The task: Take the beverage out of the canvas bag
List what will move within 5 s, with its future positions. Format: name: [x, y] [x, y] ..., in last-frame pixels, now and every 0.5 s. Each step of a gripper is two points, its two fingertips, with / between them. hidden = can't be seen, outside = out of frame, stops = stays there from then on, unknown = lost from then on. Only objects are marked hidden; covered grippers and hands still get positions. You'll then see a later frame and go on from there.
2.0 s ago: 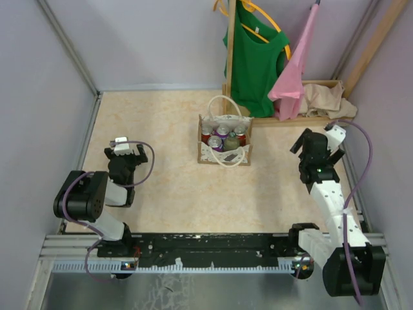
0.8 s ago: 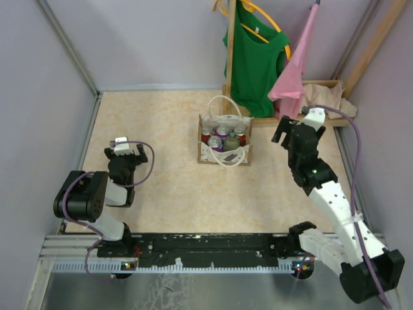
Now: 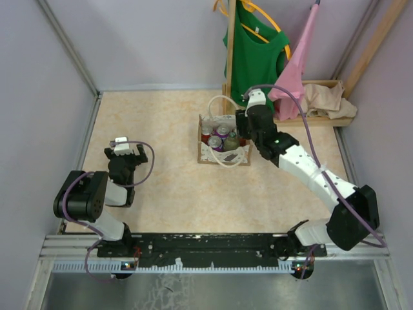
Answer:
clear glass bottle: [231, 145] [231, 145] hidden hidden hidden hidden hidden hidden hidden [231, 140] [234, 131]
robot's right gripper: [239, 125]/[251, 123] [225, 135]/[242, 130] [228, 149]/[247, 144] [227, 148]/[247, 143] [224, 143]/[242, 138] [224, 139]/[239, 135] [225, 139]/[237, 136] [226, 137]/[235, 134] [227, 135]/[233, 133] [225, 133]/[231, 130] [220, 109]/[226, 106]

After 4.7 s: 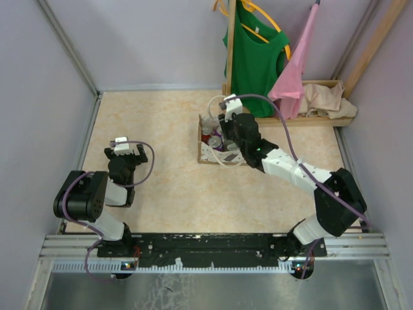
clear glass bottle: [231, 140] [237, 125] [256, 124] [278, 136] [283, 147] [281, 153] [277, 162] stops
robot's right gripper: [222, 121]/[228, 119] [225, 102]/[232, 99] [258, 88]/[266, 87] [290, 118]/[297, 119] [290, 125]/[296, 126] [285, 136]/[291, 138] [282, 145]/[288, 145] [272, 140]/[296, 143] [268, 84]/[289, 85] [229, 118]/[229, 118] [206, 142]/[219, 136]

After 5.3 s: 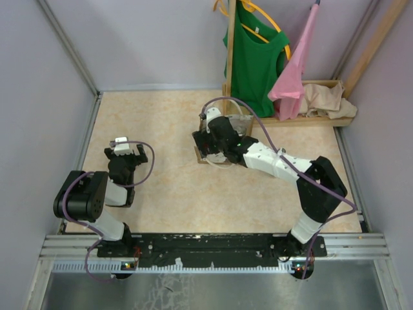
purple soda can: hidden hidden hidden hidden hidden [222, 120] [249, 122] [259, 164] [253, 179] stops
robot's right gripper: [200, 148]/[219, 138] [202, 147]/[222, 139] [207, 147]/[223, 142] [208, 146]/[222, 142] [211, 143]/[225, 138] [212, 117]/[228, 112] [248, 114]/[268, 112] [252, 160]/[269, 156] [247, 175]/[263, 171] [243, 175]/[258, 171] [239, 172]/[261, 168]

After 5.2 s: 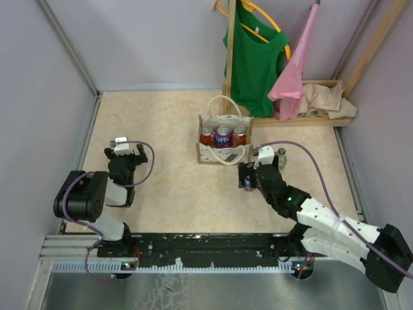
red soda can: [239, 137] [239, 137] [239, 137] [239, 137] [239, 137] [239, 137] [239, 137] [238, 135] [237, 135] [239, 131] [245, 124]
robot's right gripper: [240, 171]/[261, 166] [247, 122]/[267, 119] [228, 111]/[240, 107] [223, 128]/[237, 123] [228, 132]/[247, 127] [234, 137]/[251, 131] [233, 136]/[248, 131] [233, 133]/[246, 129] [234, 133]/[247, 129] [234, 125]/[248, 121] [229, 123]/[244, 117]

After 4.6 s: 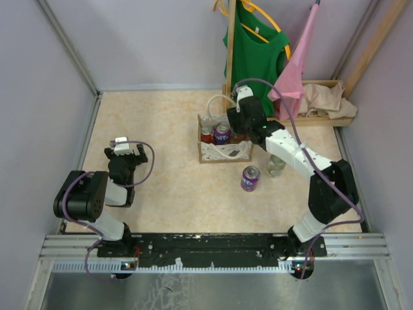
red soda can: [239, 130] [245, 123] [253, 118] [273, 149] [272, 177] [271, 185] stops
robot's right gripper: [234, 125]/[248, 120] [229, 121]/[244, 115] [247, 110]/[266, 106] [274, 143]/[293, 142] [271, 174]/[289, 174] [267, 181]/[284, 182] [266, 179]/[283, 180] [264, 183]/[281, 183] [261, 177]/[285, 178] [254, 138]/[277, 137] [225, 108]/[243, 104]

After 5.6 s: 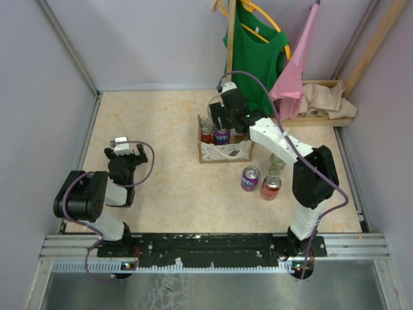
purple soda can: [222, 134] [222, 134] [222, 134] [221, 134] [221, 133] [222, 132] [224, 122] [222, 119] [223, 147] [227, 181] [227, 187]
robot's right gripper: [217, 124]/[234, 119] [216, 128]/[232, 124] [216, 132]/[230, 127] [215, 131]/[230, 127] [217, 132]/[229, 128] [218, 132]/[230, 127] [221, 119]/[234, 114] [217, 107]/[232, 100] [210, 145]/[224, 135] [221, 180]/[234, 171] [221, 184]/[233, 176]

